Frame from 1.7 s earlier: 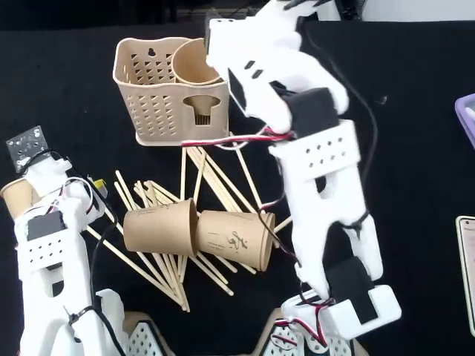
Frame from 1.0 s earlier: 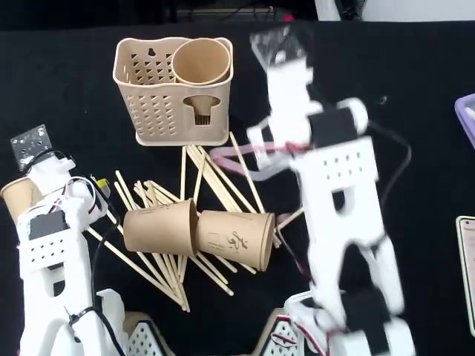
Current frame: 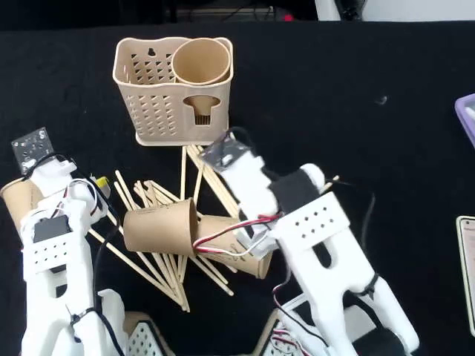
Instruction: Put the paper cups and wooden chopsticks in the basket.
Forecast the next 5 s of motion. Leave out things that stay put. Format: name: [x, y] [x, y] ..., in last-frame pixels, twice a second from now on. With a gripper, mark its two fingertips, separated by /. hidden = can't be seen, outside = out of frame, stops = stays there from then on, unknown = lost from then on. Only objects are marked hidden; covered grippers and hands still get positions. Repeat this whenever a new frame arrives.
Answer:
brown paper cup: [234, 243] [234, 241] [232, 240] [228, 239] [225, 238] [217, 238] [208, 238] [261, 170] [298, 60] [258, 41] [233, 41]
brown paper cup: [162, 228] [162, 228] [160, 229] [158, 230] [157, 231] [150, 231] [142, 232] stops
wooden chopstick: [193, 215] [193, 215] [193, 215] [193, 215] [193, 215] [189, 215] [184, 214] [179, 213] stops
right gripper: [245, 236]/[267, 215] [262, 241]/[269, 218] [266, 242]/[270, 218] [262, 240]/[269, 217] [252, 237]/[268, 215] [238, 239]/[253, 221] [224, 244]/[235, 230] [269, 183]/[279, 172] [307, 77]/[317, 69] [258, 56]/[268, 49] [229, 52]/[241, 43]

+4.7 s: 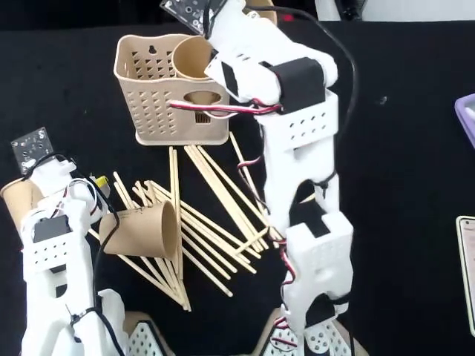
brown paper cup: [242, 33] [227, 47] [211, 60] [202, 69] stops
brown paper cup: [140, 231] [140, 231] [140, 231] [140, 231] [140, 231] [140, 231] [139, 231] [151, 211] [199, 150] [232, 76] [217, 34]
right gripper: [239, 48]/[249, 41] [223, 55]/[236, 45] [206, 61]/[223, 48] [189, 95]/[208, 79] [169, 171]/[192, 150] [151, 233]/[176, 210] [141, 242]/[166, 219] [162, 230]/[171, 217] [196, 171]/[204, 169] [211, 101]/[219, 104] [198, 51]/[206, 47]

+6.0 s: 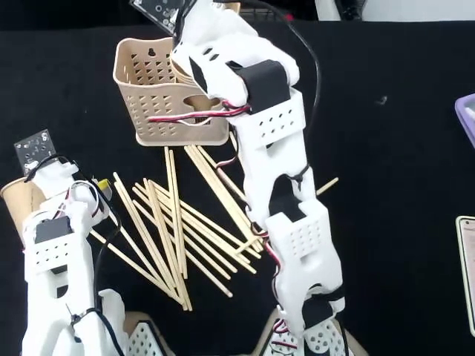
brown paper cup: [209, 31] [208, 28] [178, 37] hidden [200, 62] stops
left gripper: [78, 194]/[105, 183] [78, 194]/[105, 183] [78, 194]/[105, 183] [78, 194]/[105, 183] [76, 191]/[104, 180] [42, 168]/[69, 160] [21, 152]/[46, 154] [17, 150]/[41, 160] [0, 148]/[21, 158] [4, 158]/[22, 168] [9, 167]/[24, 178]
right gripper: [191, 46]/[199, 42] [190, 49]/[197, 44] [167, 63]/[175, 58] [178, 65]/[196, 53] [188, 51]/[217, 38] [226, 86]/[262, 67] [246, 148]/[277, 130] [243, 192]/[265, 180] stops

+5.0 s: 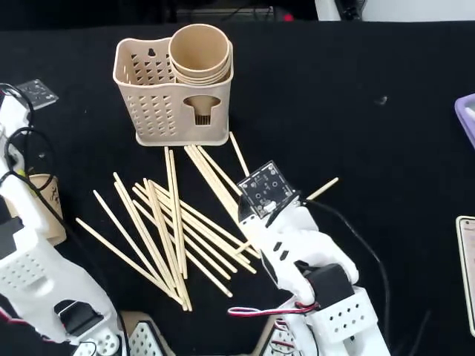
brown paper cup: [37, 211] [38, 212] [25, 213] [17, 205] [15, 205] [16, 205] [18, 206] [14, 202] [4, 182] hidden [130, 25]
left gripper: [9, 167]/[24, 178] [15, 182]/[31, 191] [9, 184]/[16, 187] [1, 178]/[4, 181] [0, 176]/[0, 179] [0, 176]/[3, 180] [1, 178]/[9, 183] [4, 187]/[16, 190] [9, 193]/[16, 197] [44, 102]/[54, 102] [144, 32]/[155, 29]
right gripper: [241, 194]/[263, 182] [241, 194]/[263, 182] [241, 194]/[263, 182] [241, 194]/[263, 182] [241, 194]/[263, 182] [241, 194]/[263, 182] [241, 194]/[263, 182] [241, 194]/[263, 182] [241, 194]/[263, 182] [248, 189]/[270, 179] [272, 174]/[294, 169]

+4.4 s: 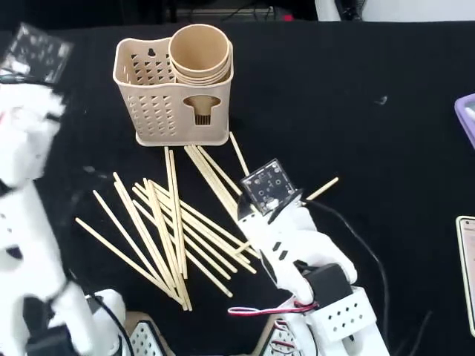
brown paper cup: hidden [119, 26] [170, 25] [190, 40] [194, 40] [184, 41] [187, 37] [185, 34] [186, 37] hidden hidden
left gripper: [22, 119]/[31, 120] [132, 34]/[144, 31] [186, 28]/[196, 26] [213, 46]/[225, 46] [219, 48]/[232, 48] [211, 49]/[222, 51] [220, 47]/[230, 50] [218, 44]/[229, 49] [218, 48]/[228, 53] [215, 49]/[235, 51] [209, 47]/[246, 43]
right gripper: [242, 193]/[264, 181] [272, 174]/[294, 169] stops

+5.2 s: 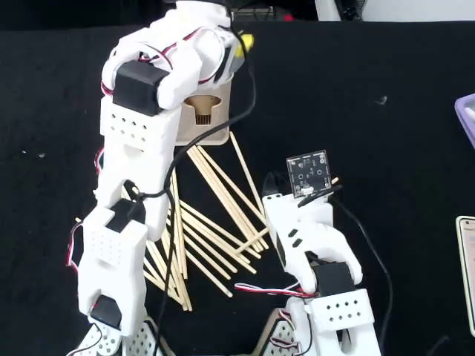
wooden chopstick: [229, 197] [229, 197] [229, 197] [229, 197] [229, 197] [229, 197] [228, 198] [222, 201] [217, 203] [210, 210] [203, 184]
wooden chopstick: [287, 216] [287, 216] [287, 216] [287, 216] [287, 216] [287, 216] [287, 216] [286, 217] [286, 218] [306, 208] [306, 208]
left gripper: [206, 46]/[250, 39] [181, 44]/[218, 42] [180, 52]/[210, 48] [175, 42]/[209, 35] [126, 80]/[159, 72] [80, 136]/[111, 127] [90, 193]/[116, 184] [86, 196]/[112, 186] [82, 199]/[108, 188] stops
right gripper: [272, 174]/[294, 169] [271, 174]/[293, 169] [271, 174]/[293, 169] [271, 174]/[293, 169] [256, 183]/[279, 175] [238, 194]/[260, 181] [219, 202]/[243, 186] [211, 213]/[235, 196] [202, 224]/[226, 206] [210, 219]/[218, 211] [212, 200]/[220, 193]

